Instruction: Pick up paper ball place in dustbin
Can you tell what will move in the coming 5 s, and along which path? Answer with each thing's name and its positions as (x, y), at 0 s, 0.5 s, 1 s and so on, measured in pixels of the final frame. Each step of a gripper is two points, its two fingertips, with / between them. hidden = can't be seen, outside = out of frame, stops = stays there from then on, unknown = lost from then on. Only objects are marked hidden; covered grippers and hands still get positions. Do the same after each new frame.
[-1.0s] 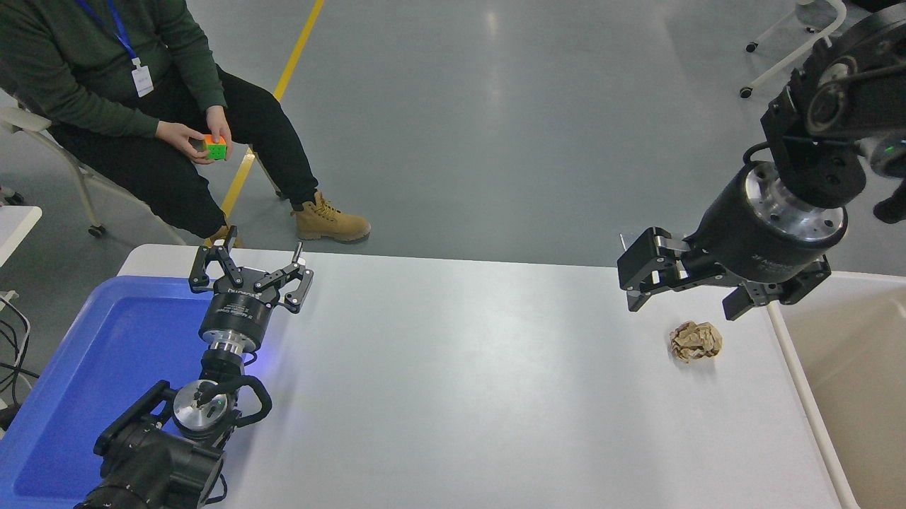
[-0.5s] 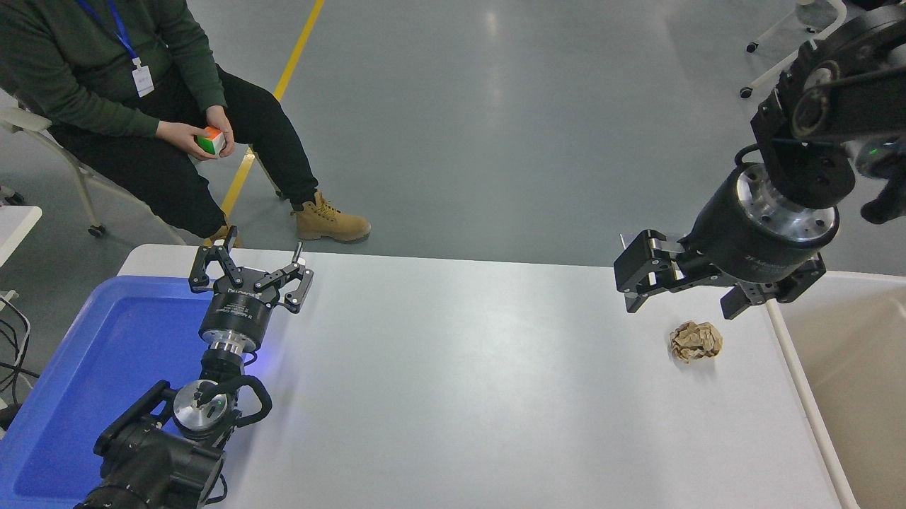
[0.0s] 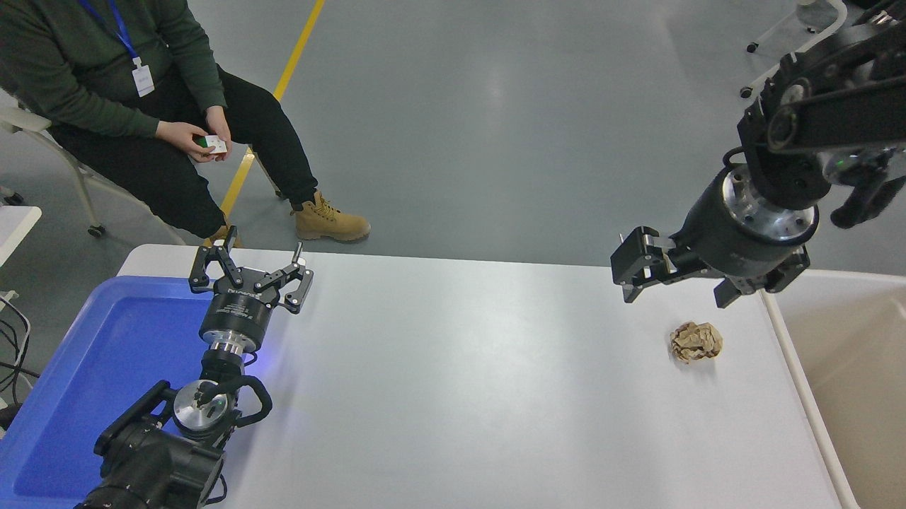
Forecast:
crumpled brown paper ball: (695, 341) (695, 341) (695, 341) (695, 341) (695, 341) (692, 340) (689, 338) (683, 337) (685, 327) (746, 266) (820, 199)
robot's right gripper: (634, 293)/(719, 299) (644, 288)/(715, 281) (650, 306)/(709, 296) (669, 319)/(724, 310) (674, 325)/(729, 319) (667, 334)/(715, 328) (687, 332)/(687, 332) (690, 331)/(690, 331) (693, 322)/(693, 322) (767, 250)/(767, 250) (841, 178)/(841, 178)

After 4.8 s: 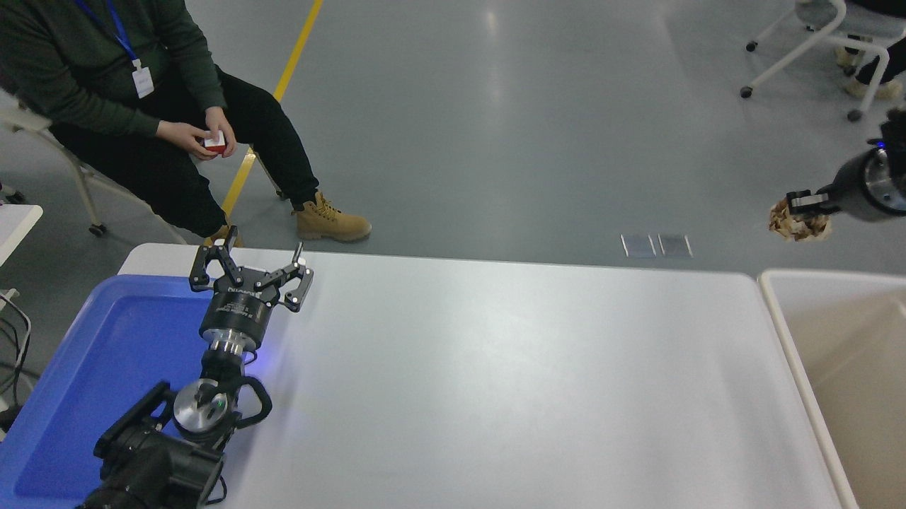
crumpled brown paper ball: (798, 219) (857, 164) (905, 120) hidden hidden hidden (844, 404) hidden hidden hidden hidden
robot's right gripper: (821, 200)/(821, 200) (876, 138)/(876, 138) outside outside outside outside (898, 364)/(899, 421) outside outside (900, 69)/(868, 136) (782, 66)/(734, 125)

